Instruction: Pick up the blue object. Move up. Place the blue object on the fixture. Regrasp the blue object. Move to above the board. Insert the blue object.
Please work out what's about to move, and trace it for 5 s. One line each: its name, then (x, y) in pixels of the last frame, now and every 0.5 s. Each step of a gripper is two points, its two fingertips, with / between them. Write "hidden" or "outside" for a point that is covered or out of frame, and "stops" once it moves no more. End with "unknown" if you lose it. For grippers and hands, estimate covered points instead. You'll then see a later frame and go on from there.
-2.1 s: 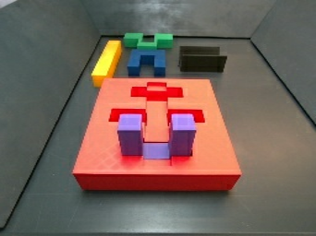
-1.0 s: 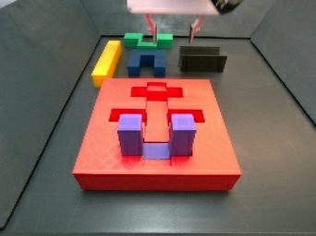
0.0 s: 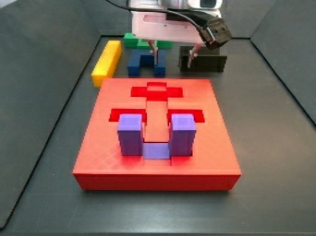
blue U-shaped block: (147, 62) (147, 62) (147, 62) (147, 62) (150, 62) (153, 62) (153, 62) (154, 61) (156, 52) (158, 43) (175, 30)
gripper: (188, 65)/(157, 63) (189, 64)/(159, 62) (184, 63)/(154, 61) (182, 68)/(152, 67) (181, 68)/(151, 67) (173, 68)/(160, 67) (173, 68)/(159, 67) (173, 69)/(159, 68) (172, 64)/(159, 63) (177, 48)/(162, 48) (198, 29)/(182, 30)

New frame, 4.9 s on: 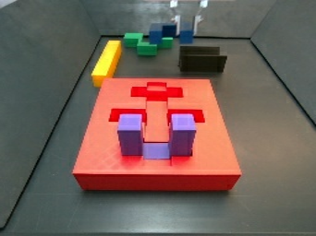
blue U-shaped block: (171, 33) (190, 18) (205, 6) (208, 12) (210, 17) (212, 24) (213, 27) (214, 30) (214, 36) (214, 42) (211, 46)
gripper: (194, 32)/(178, 33) (215, 12)/(197, 13) outside outside outside (241, 19)/(226, 18) (239, 15)/(223, 15) (242, 18)/(226, 18) (244, 26)/(229, 26) (239, 33)/(224, 33) (235, 38)/(221, 38)

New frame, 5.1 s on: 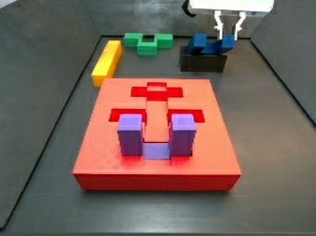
gripper: (234, 40)/(220, 39) (230, 44)/(215, 44) (237, 45)/(206, 43) (246, 21)/(212, 20) (254, 15)/(220, 9) (255, 20)/(221, 12) (257, 15)/(220, 8) (259, 7)/(217, 7) outside/(231, 10) outside/(242, 5) outside/(239, 4)

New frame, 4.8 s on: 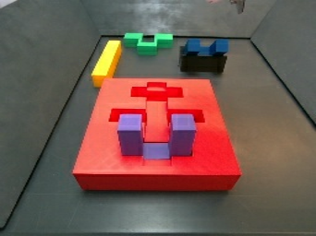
gripper: outside/(240, 6) (283, 6)/(237, 10) (266, 24)/(227, 23) (252, 34)/(217, 32) (245, 40)/(212, 39) (243, 40)/(210, 40) (236, 46)/(204, 46) (230, 48)/(199, 47) (232, 47)/(200, 46) (232, 48)/(201, 46) (223, 48)/(209, 47)

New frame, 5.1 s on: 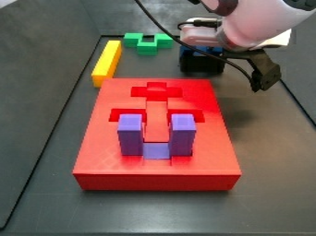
blue U-shaped block: (202, 51) (203, 50) (205, 42) (212, 19) hidden hidden hidden (148, 0) (139, 0) (148, 4) (168, 18)
gripper: (223, 47)/(209, 47) (223, 46)/(209, 45) (226, 44)/(211, 43) (231, 32)/(216, 32) outside outside outside outside outside outside outside

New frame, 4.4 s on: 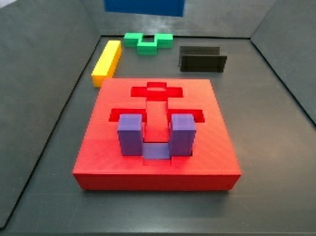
blue U-shaped block: (144, 1) (164, 16) (184, 30) (190, 41) (175, 47) (163, 50) (162, 59) (160, 66) (159, 69) (158, 69) (156, 73)
gripper: outside outside (231, 5)/(205, 6) (224, 19)/(201, 21) (203, 27)/(181, 28) (194, 32)/(172, 33) (192, 41)/(171, 43) (190, 51)/(169, 53) (189, 52)/(168, 54) (189, 52)/(168, 53) (185, 58)/(165, 59)

